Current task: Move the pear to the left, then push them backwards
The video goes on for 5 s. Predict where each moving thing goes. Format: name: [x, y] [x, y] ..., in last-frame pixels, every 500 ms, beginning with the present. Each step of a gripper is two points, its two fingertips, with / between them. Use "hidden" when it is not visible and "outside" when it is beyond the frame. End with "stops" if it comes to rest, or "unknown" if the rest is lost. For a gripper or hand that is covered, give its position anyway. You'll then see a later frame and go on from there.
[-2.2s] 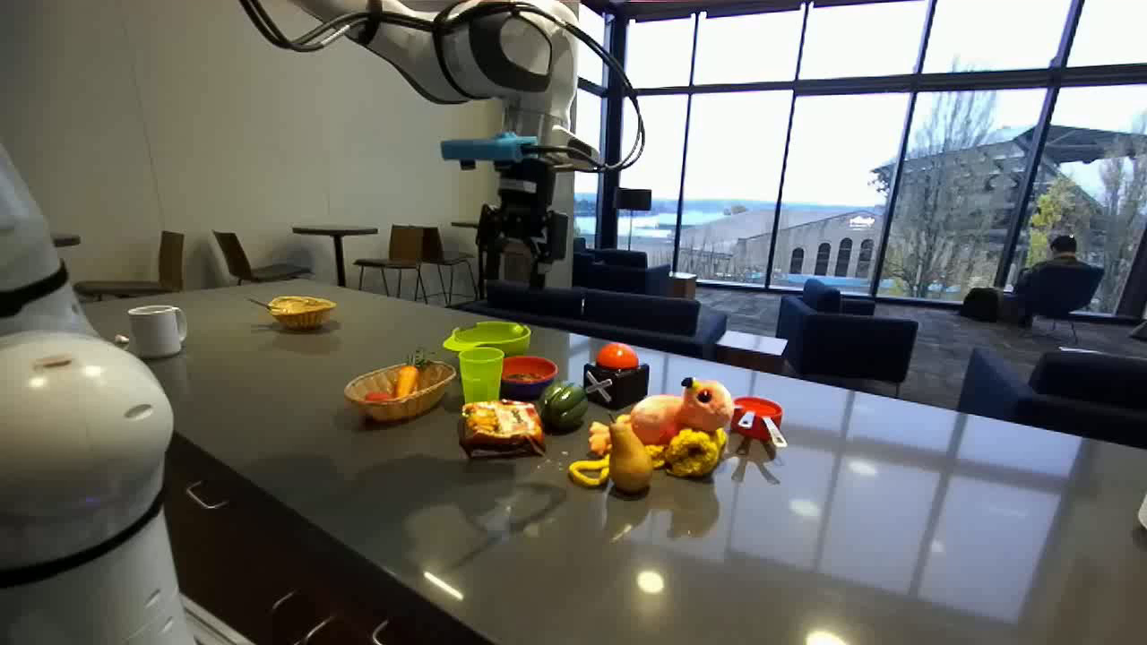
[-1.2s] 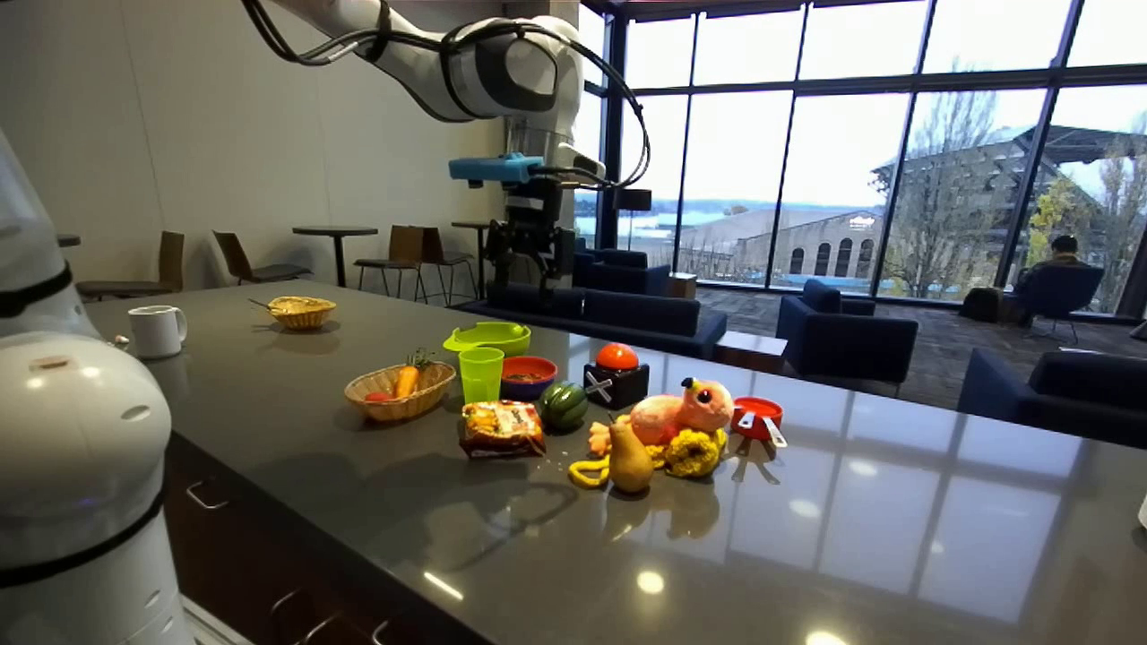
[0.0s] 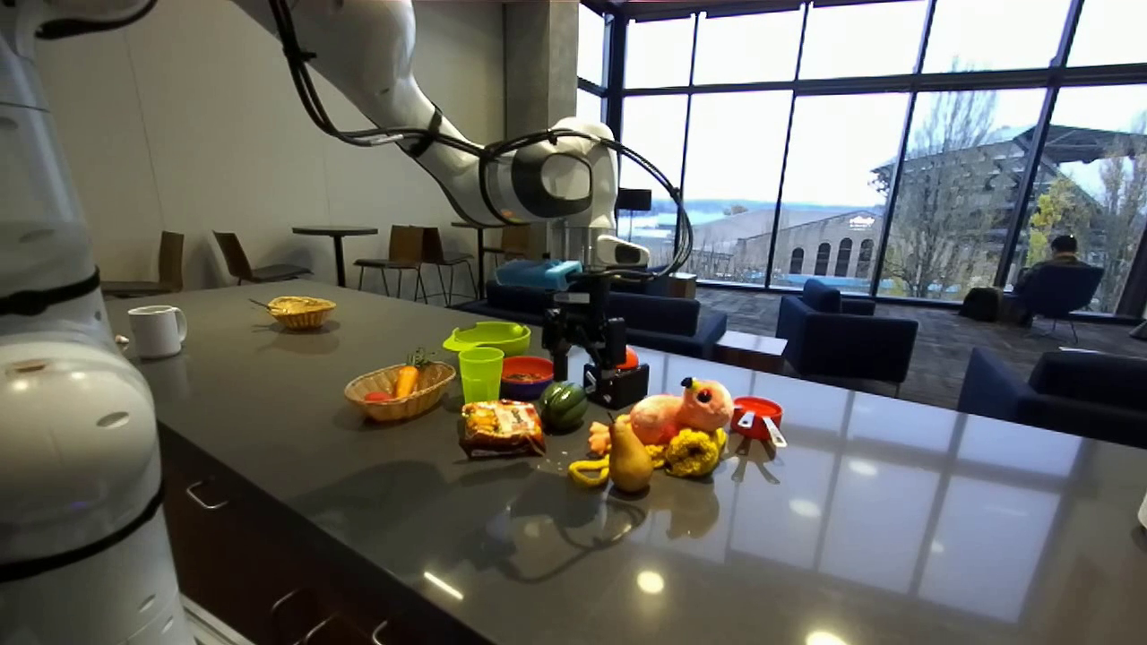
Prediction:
yellow-brown pear: [629, 460] [629, 460] [629, 460] [629, 460] [629, 460] [629, 460] [628, 460] [627, 460] [624, 451] [584, 425] [540, 405]
gripper: [602, 396]/[562, 382] [608, 419]/[570, 405] [604, 429]/[585, 422] [599, 429]/[599, 429] [605, 428]/[598, 425] [622, 421]/[595, 411] [625, 420]/[602, 411] [615, 421]/[612, 420] [617, 410]/[615, 409] [591, 386]/[588, 385] [538, 361]/[536, 360]

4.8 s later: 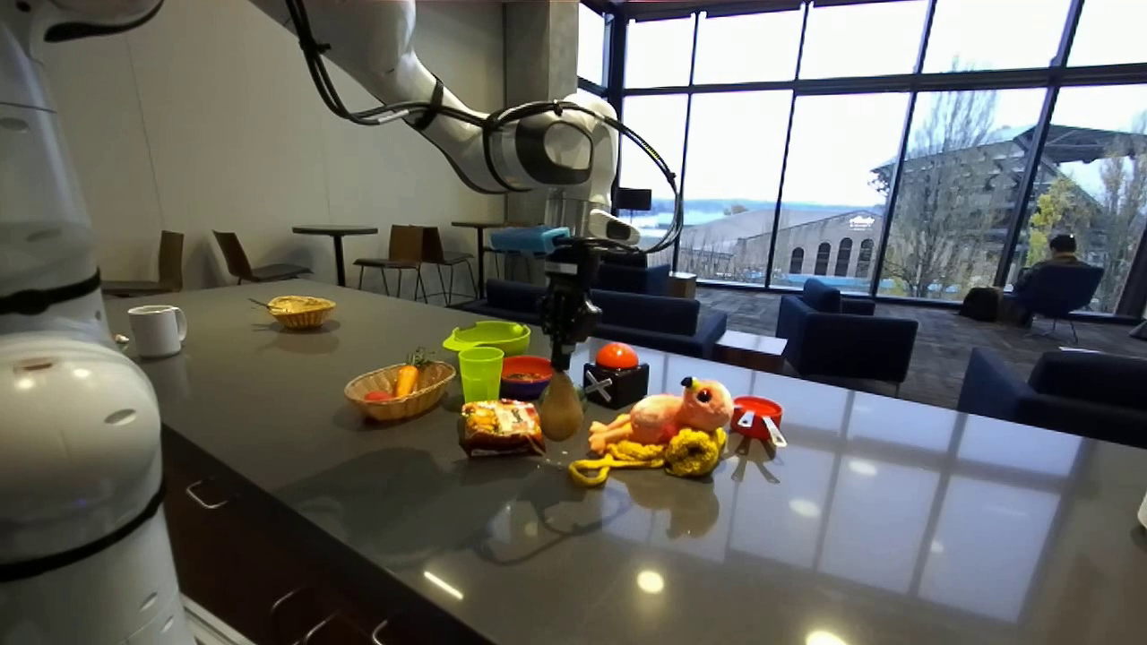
yellow-brown pear: [561, 408] [508, 400] [455, 392] [414, 389] [397, 394] [386, 399] [368, 405] [343, 410] [333, 413] [341, 422] [348, 428]
gripper: [561, 370]/[558, 370] [503, 352]/[501, 351] [451, 346]/[448, 345] [420, 348]/[417, 347] [404, 355]/[401, 354] [396, 359]/[393, 357] [387, 371]/[384, 369] [361, 373]/[358, 371] [351, 375]/[349, 373] [360, 385]/[358, 383] [371, 394]/[369, 392]

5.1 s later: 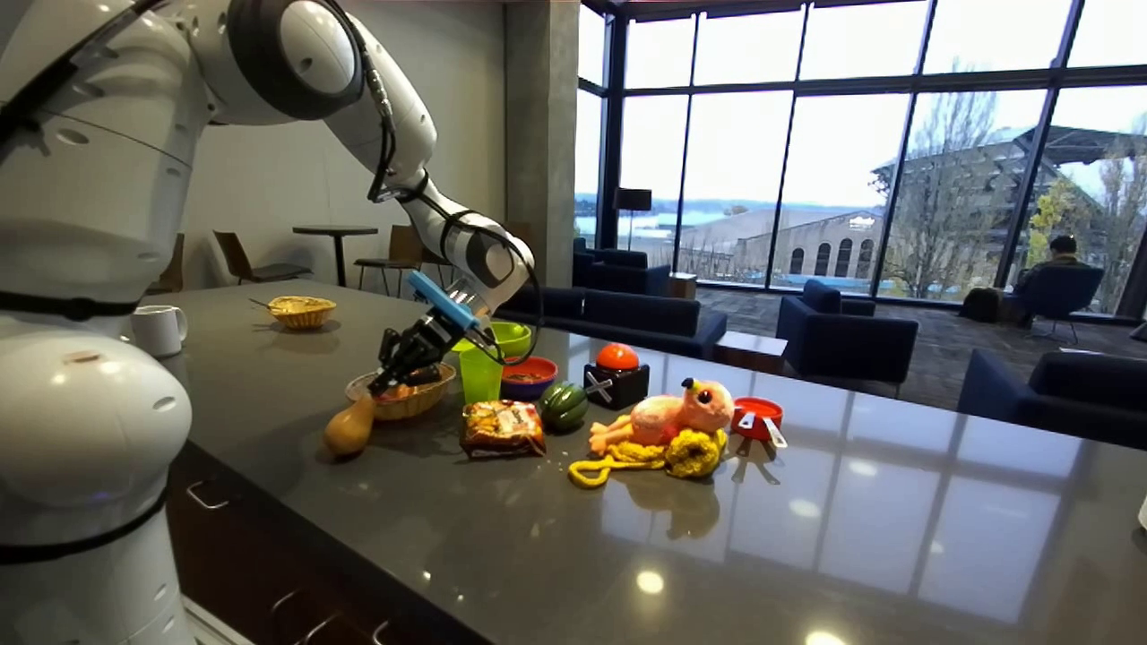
yellow-brown pear: [349, 430] [346, 433] [305, 438] [266, 453] [268, 449] stops
gripper: [374, 394]/[372, 392] [387, 398]/[375, 387] [422, 403]/[392, 377] [447, 400]/[413, 370] [447, 406]/[414, 374] [431, 404]/[397, 374] [414, 396]/[380, 366] [406, 389]/[369, 362] [374, 382]/[336, 354] stops

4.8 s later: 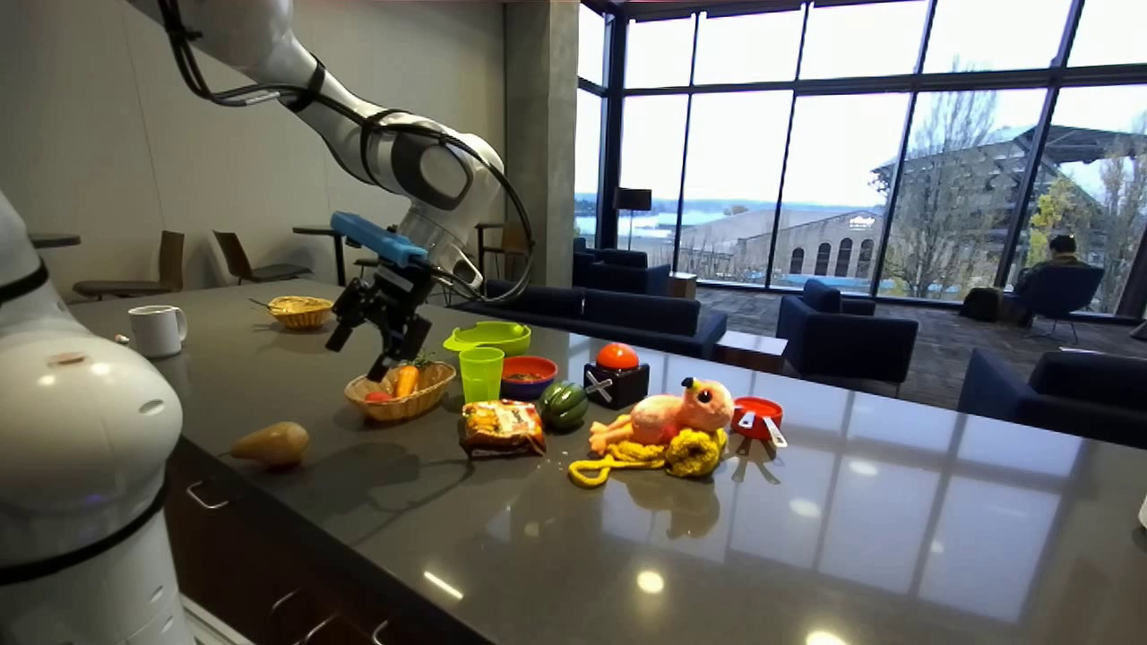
yellow-brown pear: [272, 444] [274, 443] [274, 444] [274, 444] [274, 444] [284, 441] [283, 442] [287, 441] [296, 441] [341, 431] [382, 423]
gripper: [373, 381]/[334, 352] [364, 390]/[326, 361] [320, 423]/[282, 391] [273, 435]/[238, 403] [241, 436]/[218, 405] [258, 446]/[248, 420] [271, 451]/[270, 428] [274, 458]/[276, 444] [281, 457]/[282, 443] [322, 439]/[322, 427] [362, 434]/[360, 423]

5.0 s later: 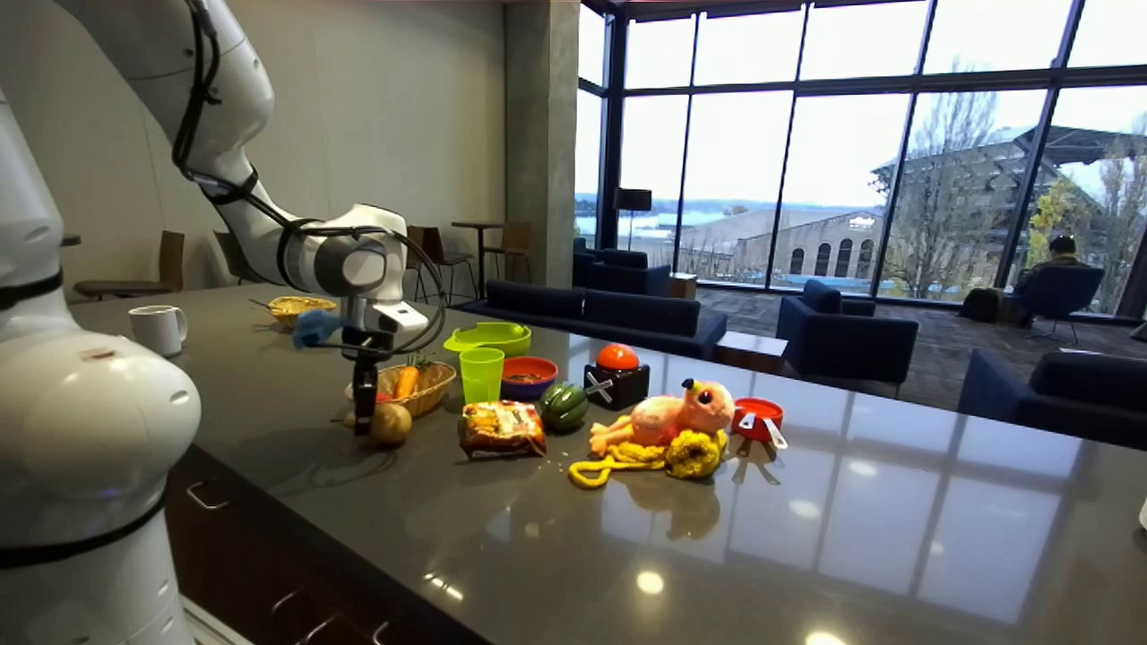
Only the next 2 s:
yellow-brown pear: [382, 423] [406, 418] [421, 416] stops
gripper: [362, 434]/[360, 423] [393, 436]/[390, 426] [396, 437]/[392, 420] [357, 424]/[351, 401] [332, 409]/[310, 384]

